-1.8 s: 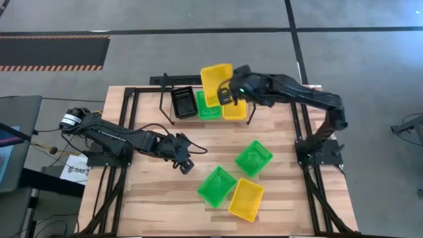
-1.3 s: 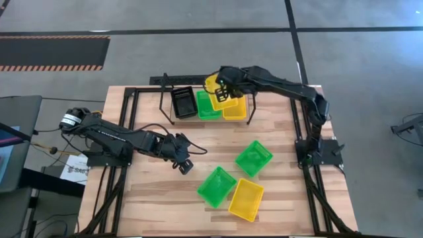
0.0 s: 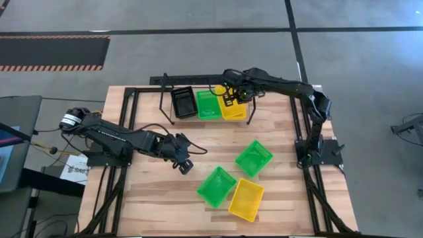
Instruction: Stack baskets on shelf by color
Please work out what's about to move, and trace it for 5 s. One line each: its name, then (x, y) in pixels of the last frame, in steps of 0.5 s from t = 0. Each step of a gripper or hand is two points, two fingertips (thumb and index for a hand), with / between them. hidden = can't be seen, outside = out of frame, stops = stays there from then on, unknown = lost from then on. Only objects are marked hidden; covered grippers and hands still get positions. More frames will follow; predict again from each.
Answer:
robot's left gripper: (189, 156)/(189, 156) (189, 157)/(189, 157) (189, 157)/(189, 157) (189, 155)/(189, 155) (190, 155)/(190, 155) (191, 154)/(192, 155) (195, 158)/(197, 160) (197, 166)/(200, 168) (209, 175)/(211, 177) stops
robot's right gripper: (240, 101)/(240, 101) (238, 104)/(239, 104) (239, 105)/(244, 103) (231, 95)/(237, 92) (232, 131)/(236, 125) (243, 165)/(245, 157) (257, 175)/(259, 167) (258, 175)/(260, 167) (261, 180)/(264, 173) (263, 184)/(267, 177) (263, 184)/(267, 177)

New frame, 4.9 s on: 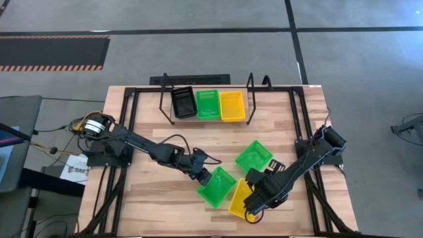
robot's left gripper: (207, 175)/(209, 177) (206, 178)/(208, 180) (205, 177)/(206, 179) (208, 172)/(210, 173) (208, 169)/(210, 171) (206, 173)/(209, 177) (206, 176)/(209, 180) (212, 173)/(214, 177) (211, 169)/(214, 173) stops
robot's right gripper: (263, 184)/(267, 177) (262, 182)/(265, 175) (260, 178)/(263, 171) (259, 178)/(262, 171) (259, 178)/(262, 171) (259, 178)/(262, 171) (257, 174)/(260, 167) (266, 163)/(270, 157) (270, 158)/(276, 155) (266, 150)/(271, 147) (262, 154)/(266, 150)

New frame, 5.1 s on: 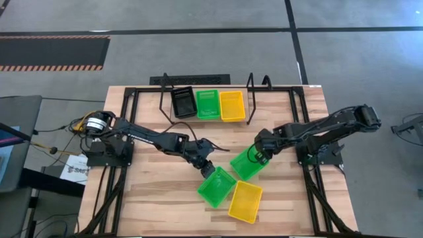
robot's right gripper: (262, 155)/(266, 151) (261, 154)/(265, 150) (255, 156)/(259, 152) (254, 168)/(257, 163) (255, 162)/(259, 157) (260, 156)/(262, 151) (256, 159)/(258, 154) (250, 154)/(253, 146) (249, 149)/(251, 142) (255, 153)/(256, 146) (248, 153)/(249, 146)

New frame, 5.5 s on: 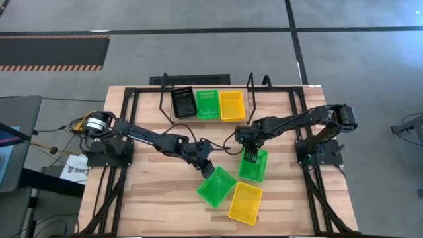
green plastic basket: (253, 165) (252, 166) (252, 166) (248, 152) (242, 127) (232, 107) (218, 105) (211, 104) (210, 101) stops
robot's left gripper: (211, 165)/(214, 169) (211, 165)/(214, 169) (211, 166)/(214, 170) (211, 161)/(212, 165) (192, 155)/(193, 159) (176, 157)/(178, 160) (169, 161)/(171, 165) (172, 155)/(174, 158) (172, 152)/(175, 154) stops
robot's right gripper: (246, 152)/(248, 145) (251, 155)/(253, 149) (252, 153)/(253, 152) (252, 145)/(253, 145) (251, 108)/(251, 108) (237, 89)/(237, 89) (212, 89)/(212, 89) (207, 93)/(207, 93) (205, 90)/(205, 90) (204, 85)/(204, 85) (208, 91)/(208, 91)

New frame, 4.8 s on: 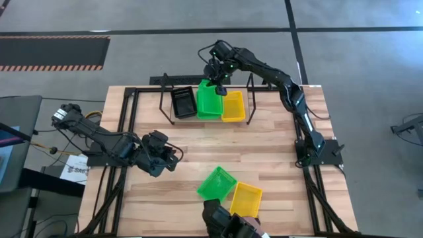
green plastic basket: (210, 99) (214, 102) (213, 105) (211, 104) (211, 104) (211, 104) (211, 105) (211, 107) stops
human hand: (231, 225)/(235, 216) (234, 225)/(238, 216) (225, 225)/(224, 216) (222, 226)/(222, 216) (223, 225)/(223, 216) (224, 224)/(226, 215) (223, 227)/(225, 217) (224, 229)/(226, 219) (224, 228)/(225, 217) (225, 230)/(227, 219) (225, 233)/(230, 223)
robot's right gripper: (206, 86)/(206, 86) (209, 91)/(209, 91) (207, 94)/(207, 93) (204, 87)/(203, 82) (205, 83)/(204, 79) (206, 80)/(206, 80) (203, 87)/(203, 87) (204, 89)/(204, 89) (205, 86)/(205, 86) (208, 89)/(208, 87) (211, 94)/(211, 89)

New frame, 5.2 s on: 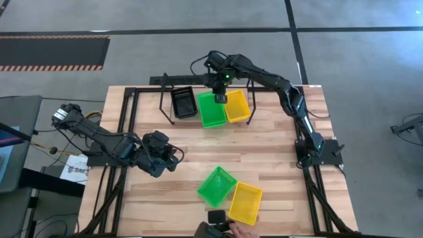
robot's right gripper: (212, 94)/(212, 89) (211, 93)/(211, 89) (213, 100)/(213, 94) (213, 96)/(213, 94) (210, 91)/(210, 91) (212, 93)/(213, 92) (207, 92)/(207, 85) (207, 88)/(207, 88) (206, 92)/(206, 92) (209, 95)/(209, 95) (206, 133)/(206, 133)

